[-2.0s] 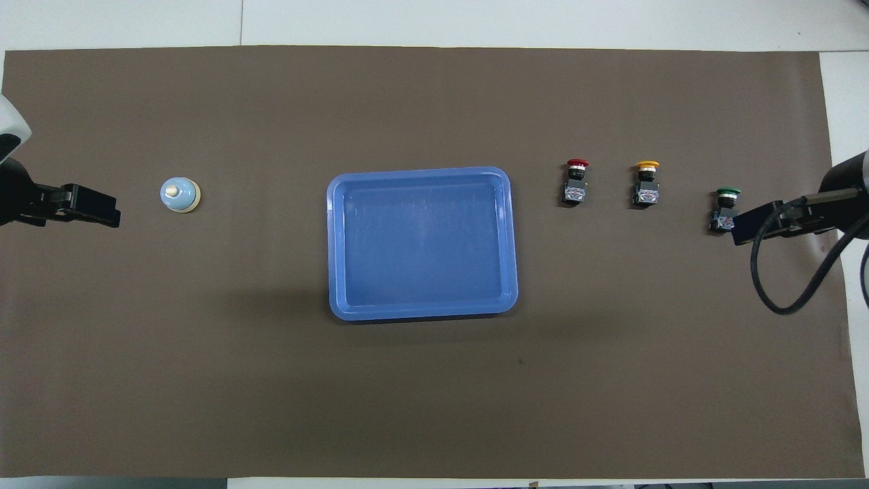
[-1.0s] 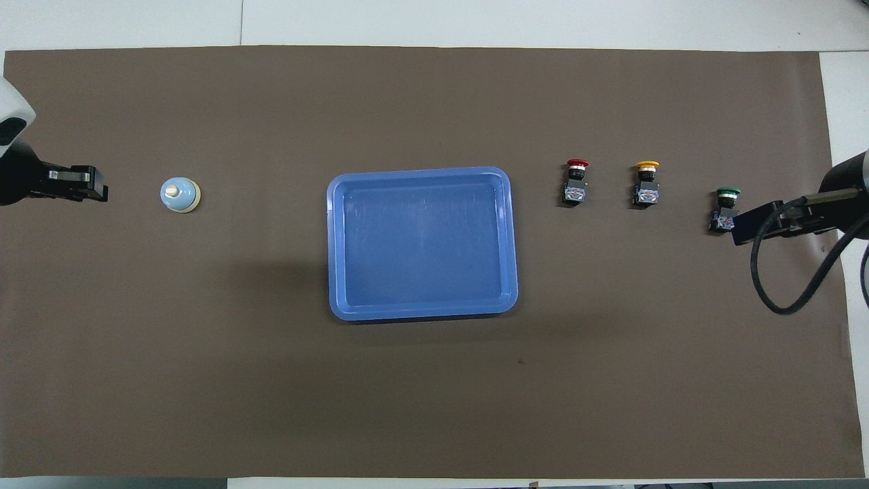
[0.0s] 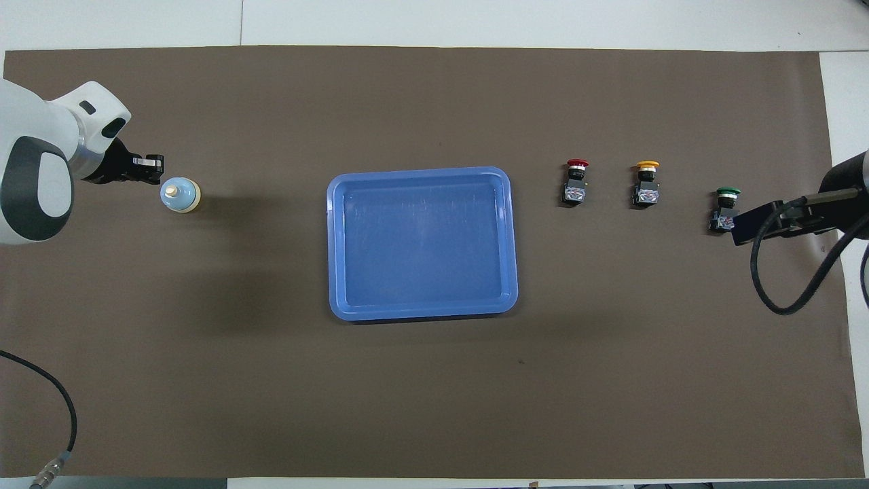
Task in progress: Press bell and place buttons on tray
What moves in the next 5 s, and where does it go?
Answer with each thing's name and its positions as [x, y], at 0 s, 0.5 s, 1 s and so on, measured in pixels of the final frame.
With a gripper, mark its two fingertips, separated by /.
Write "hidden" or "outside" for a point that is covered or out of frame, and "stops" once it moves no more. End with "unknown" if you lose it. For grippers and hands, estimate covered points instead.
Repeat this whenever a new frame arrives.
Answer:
robot's left gripper: [148, 176]/[148, 176] [164, 186]/[164, 186] [158, 189]/[158, 189] [115, 191]/[62, 194] [84, 224]/[9, 230] [78, 222]/[1, 228] [77, 218]/outside [93, 217]/[16, 221] [102, 226]/[25, 228] stops

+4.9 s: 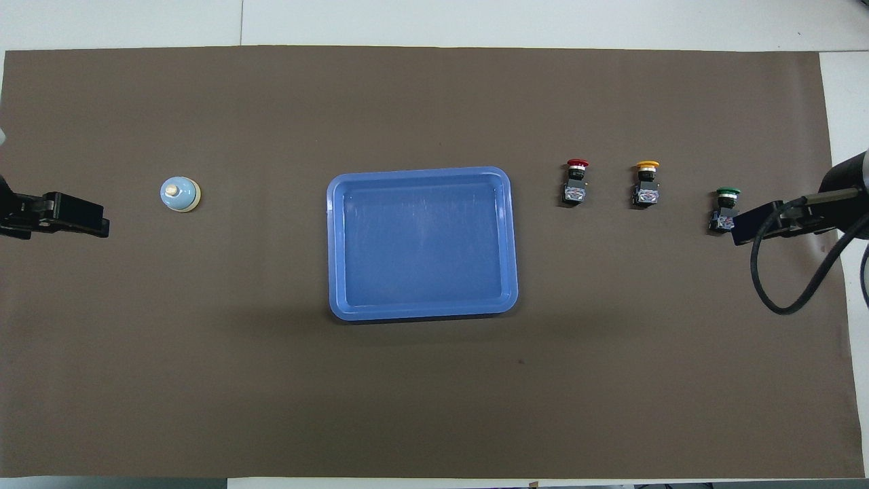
robot's right gripper: [813, 225]/[739, 235] [806, 223]/[733, 234] [753, 212]/[687, 219] [658, 191]/[603, 194] [604, 186]/[555, 182] [597, 179]/[551, 173] [593, 188]/[550, 178] [579, 188]/[559, 184] [561, 187]/[540, 183] [477, 236]/[455, 233] [472, 259]/[452, 257]

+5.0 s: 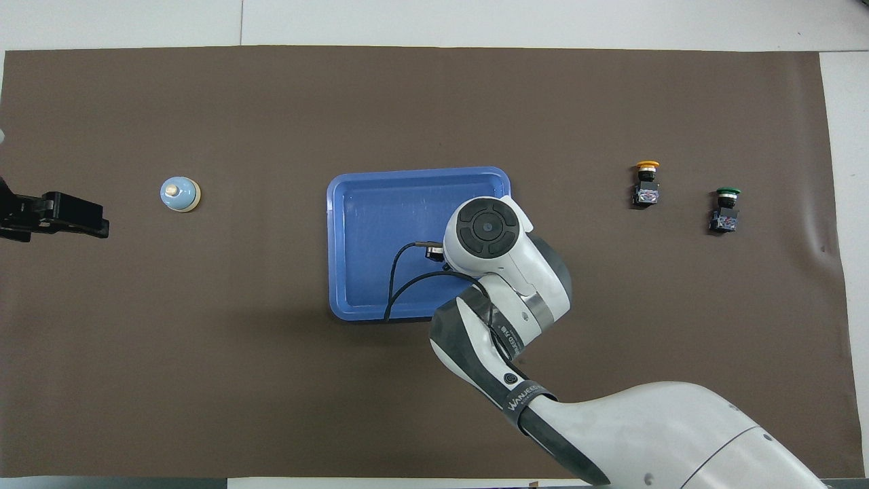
yellow push button: [646, 183] [646, 183] [646, 183] hidden [646, 183] [646, 183] [646, 183] [646, 183] [630, 175] hidden hidden
robot's right gripper: [472, 260]/[452, 257] [483, 256]/[463, 253] [493, 257]/[457, 247] [576, 219]/[524, 201] [689, 198]/[637, 184] [678, 201]/[631, 187] [669, 197]/[625, 185] [653, 195]/[633, 190] [639, 189]/[618, 185] [557, 191]/[533, 188] [455, 236]/[432, 233]

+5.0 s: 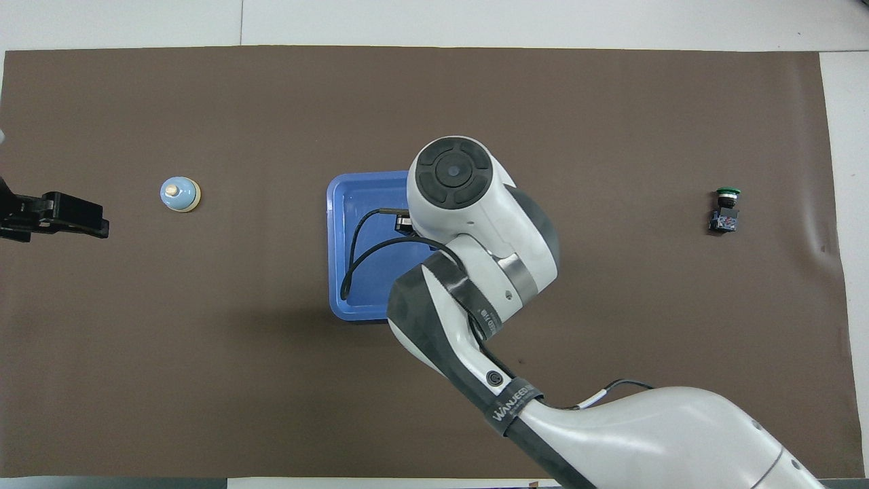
robot's right gripper: [459, 234]/[436, 231] [430, 257]/[410, 255] [439, 267]/[411, 262] [492, 239]/[443, 223] [642, 188]/[588, 173] [757, 190]/[703, 181] [758, 209]/[709, 200] [746, 218]/[698, 208] [727, 218]/[707, 215] [718, 210]/[697, 208] [625, 190]/[601, 188]

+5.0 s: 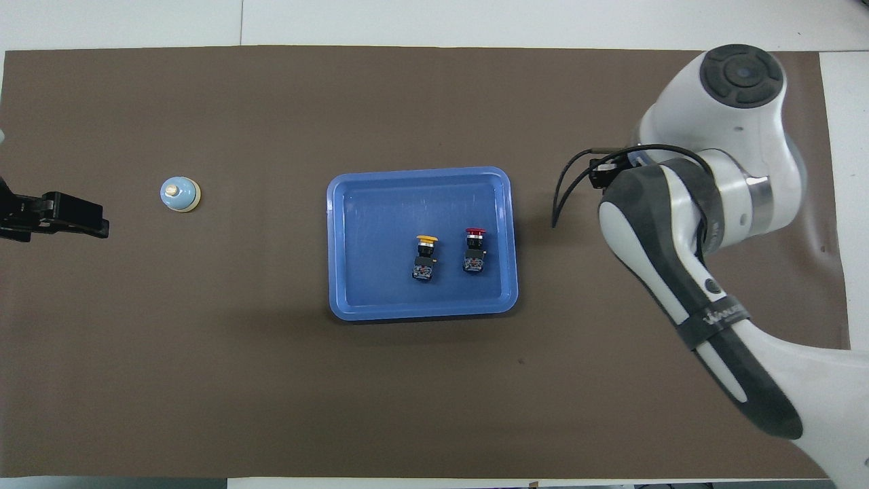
robot's left gripper: [97, 228]/[20, 233] [97, 228]/[20, 233] [97, 228]/[20, 233] [97, 228]/[20, 233] [97, 228]/[20, 233] [97, 228]/[20, 233] [97, 228]/[20, 233] [97, 228]/[20, 233] [103, 206]/[55, 209] [138, 175]/[137, 175] [146, 174]/[146, 174]
robot's right gripper: [632, 189]/[609, 188] [483, 242]/[460, 239] [405, 273]/[383, 270] [383, 280]/[362, 278] [383, 279]/[362, 277] [401, 277]/[353, 273] [494, 211]/[440, 200] [641, 169]/[578, 168] [737, 179]/[667, 186] [811, 220]/[732, 225] [830, 220]/[755, 223]

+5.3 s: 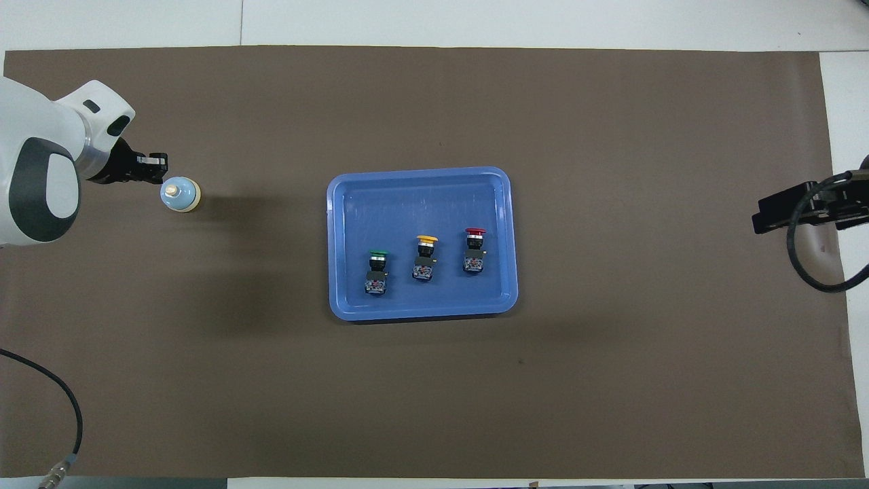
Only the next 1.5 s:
robot's left gripper: [151, 176]/[151, 176] [162, 185]/[162, 185] [162, 185]/[162, 185] [110, 182]/[106, 183]

